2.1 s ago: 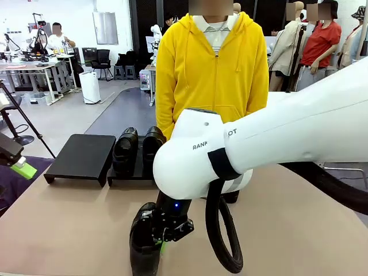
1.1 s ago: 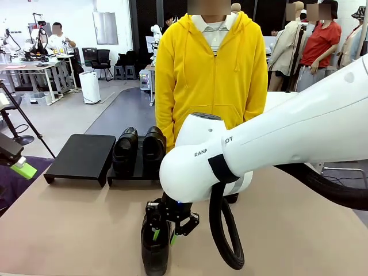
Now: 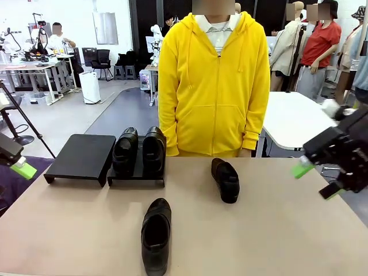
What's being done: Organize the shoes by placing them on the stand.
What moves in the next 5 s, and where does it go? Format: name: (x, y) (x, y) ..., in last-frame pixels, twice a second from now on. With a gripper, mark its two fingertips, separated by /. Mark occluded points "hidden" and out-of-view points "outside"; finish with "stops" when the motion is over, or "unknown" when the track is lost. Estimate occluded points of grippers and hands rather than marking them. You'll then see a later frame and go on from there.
robot's left gripper: (32, 176)/(4, 191) (32, 176)/(4, 191) (32, 176)/(4, 191) (32, 176)/(4, 191) (74, 170)/(42, 188) (174, 190)/(142, 202) (191, 208)/(160, 216) (189, 222)/(159, 228) (192, 230)/(162, 235) (180, 236)/(163, 238) (168, 238)/(167, 238)
robot's right gripper: (315, 200)/(287, 179) (324, 196)/(298, 175) stops

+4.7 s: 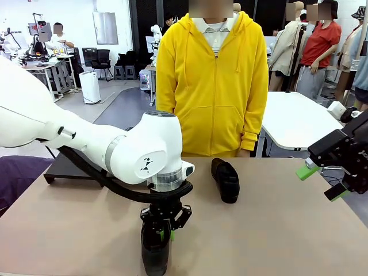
black leather shoe: (156, 236) (152, 236) (153, 205) (86, 166) (8, 177) (2, 181) (3, 180) (24, 152) (42, 152) (60, 152) (65, 151)
robot's left gripper: (174, 238)/(163, 239) (166, 238)/(165, 238) (165, 208)/(163, 208) (102, 167)/(101, 167) (18, 168)/(16, 168) outside (0, 183)/outside (29, 154)/(27, 154) (56, 142)/(55, 142) (66, 151)/(66, 150) (69, 151)/(68, 151)

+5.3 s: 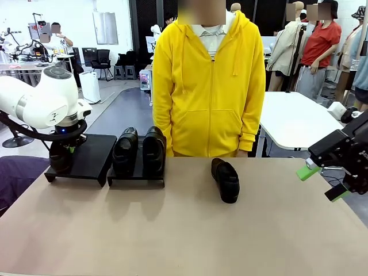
robot's left gripper: (71, 150)/(70, 150) (76, 151)/(67, 149) (81, 143)/(60, 139) (67, 142)/(42, 137) (14, 170)/outside outside (6, 178)/outside stops
robot's right gripper: (327, 198)/(299, 177) (327, 198)/(299, 177) (327, 198)/(299, 177) (327, 198)/(299, 177) (327, 198)/(299, 177) (327, 198)/(299, 177) (327, 198)/(299, 177) (326, 198)/(299, 177) (264, 183)/(236, 180) (230, 173)/(207, 174) (224, 173)/(202, 173)

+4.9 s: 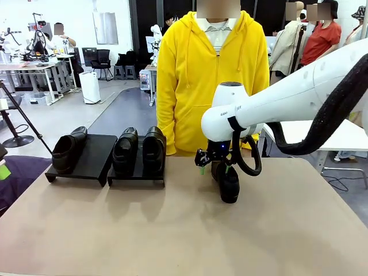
black leather shoe: (226, 180) (226, 180) (226, 180) (235, 187) (244, 194) (247, 201) (225, 206) (202, 212) (188, 219) (187, 226) (185, 234)
robot's right gripper: (224, 172)/(202, 172) (224, 177)/(202, 177) (220, 178)/(207, 178) (217, 178)/(216, 178) (226, 176)/(225, 175) (234, 202)/(232, 202) (196, 222)/(195, 222) (182, 212)/(181, 212) (179, 211)/(178, 212) (184, 203)/(175, 204) (190, 198)/(166, 201)

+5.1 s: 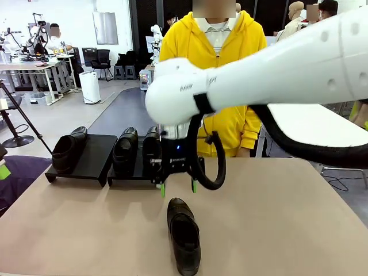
robot's left gripper: (4, 177)/outside (4, 177)/outside (4, 177)/outside (4, 177)/outside (4, 177)/outside (5, 177)/outside (118, 186)/(86, 195) (175, 200)/(145, 206) (176, 200)/(146, 205) (176, 206)/(147, 214) (186, 228)/(156, 234)
robot's right gripper: (192, 194)/(165, 197) (228, 153)/(195, 148) (303, 185)/(272, 167) (344, 198)/(319, 177) (339, 195)/(313, 174) stops

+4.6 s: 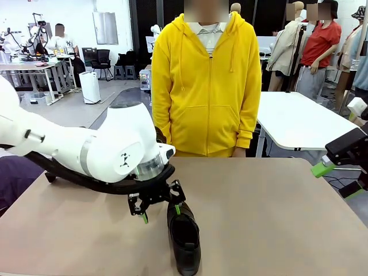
black leather shoe: (185, 236) (185, 236) (185, 236) (185, 236) (186, 234) (154, 202) (113, 162) (64, 165) (52, 171) (59, 161) (63, 152)
robot's left gripper: (177, 211)/(148, 218) (187, 231)/(158, 236) (186, 231)/(157, 235) (178, 234)/(162, 236) (175, 233)/(173, 233) (166, 213)/(164, 212) (106, 177)/(104, 177) (48, 165)/(46, 165) (39, 172)/(37, 172) (42, 170)/(41, 170) (54, 148)/(52, 148)

